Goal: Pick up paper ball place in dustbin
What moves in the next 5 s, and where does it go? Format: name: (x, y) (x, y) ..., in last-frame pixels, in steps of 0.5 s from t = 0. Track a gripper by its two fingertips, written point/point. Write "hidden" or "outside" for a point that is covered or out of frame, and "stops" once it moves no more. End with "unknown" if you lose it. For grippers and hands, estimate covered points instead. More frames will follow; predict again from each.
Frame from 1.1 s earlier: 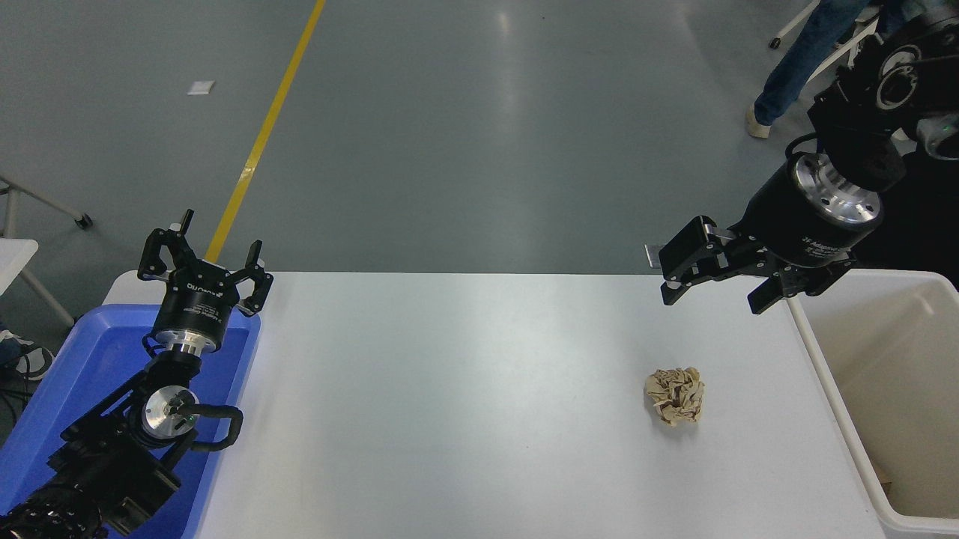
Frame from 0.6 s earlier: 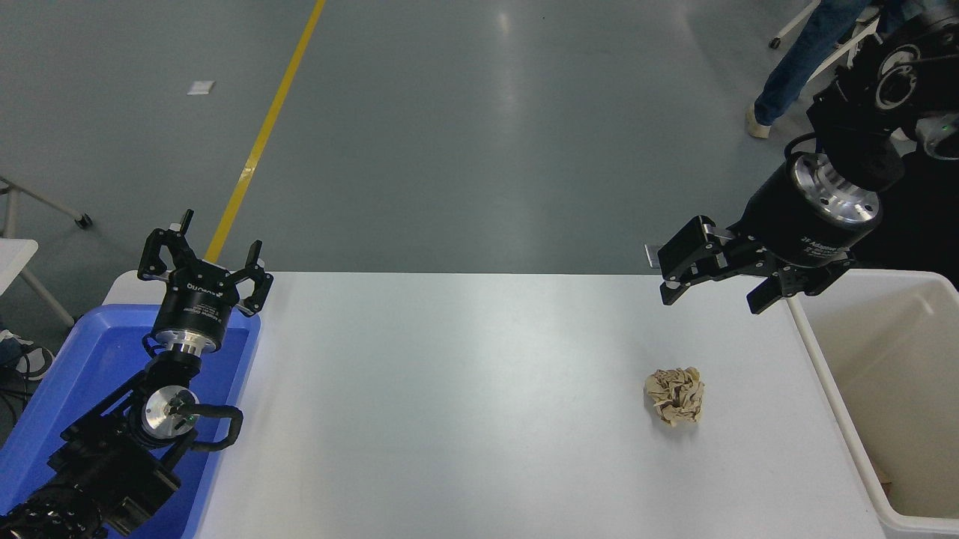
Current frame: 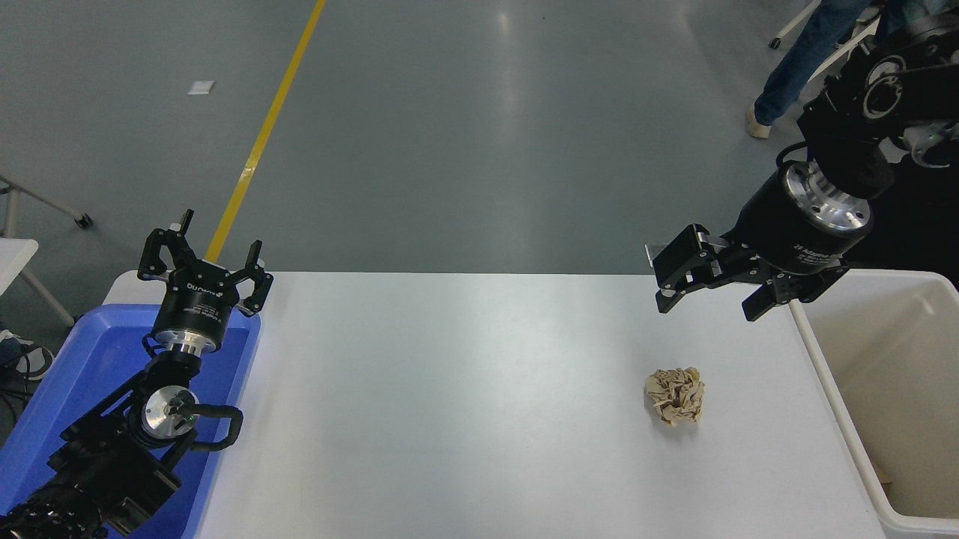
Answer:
crumpled brown paper ball: (674, 395) (674, 395) (674, 395) (674, 395) (674, 395) (674, 395) (674, 395) (676, 397) (687, 391) (709, 327) (721, 232)
robot's right gripper: (667, 309)/(747, 317) (665, 309)/(745, 316) (654, 294)/(733, 304) (646, 272)/(723, 289) (632, 304)/(700, 314) (660, 329)/(722, 327) (666, 366)/(726, 364) (678, 388)/(703, 388) (695, 396)/(695, 396) (719, 337)/(719, 337) (738, 225)/(738, 225)

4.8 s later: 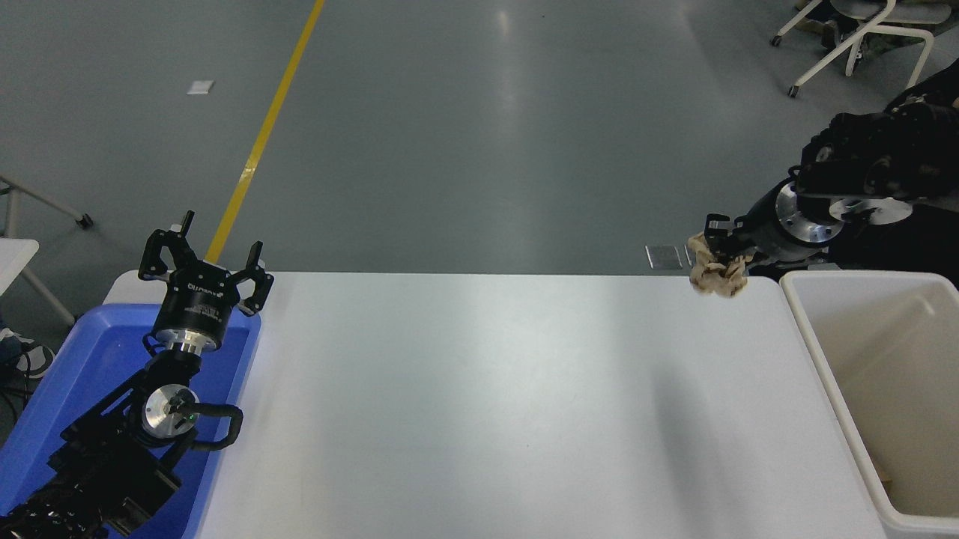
crumpled brown paper ball: (719, 264) (723, 189) (726, 168) (774, 190) (887, 265) (923, 336) (922, 351) (919, 353) hidden hidden hidden
robot's right gripper: (733, 274)/(733, 274) (741, 176)/(741, 176) (743, 161)/(743, 161) (796, 192)/(796, 192) (916, 263)/(916, 263) outside (953, 363)/(953, 363) (928, 355)/(951, 392) (923, 342)/(953, 400) (904, 282)/(917, 341) (841, 154)/(872, 209)

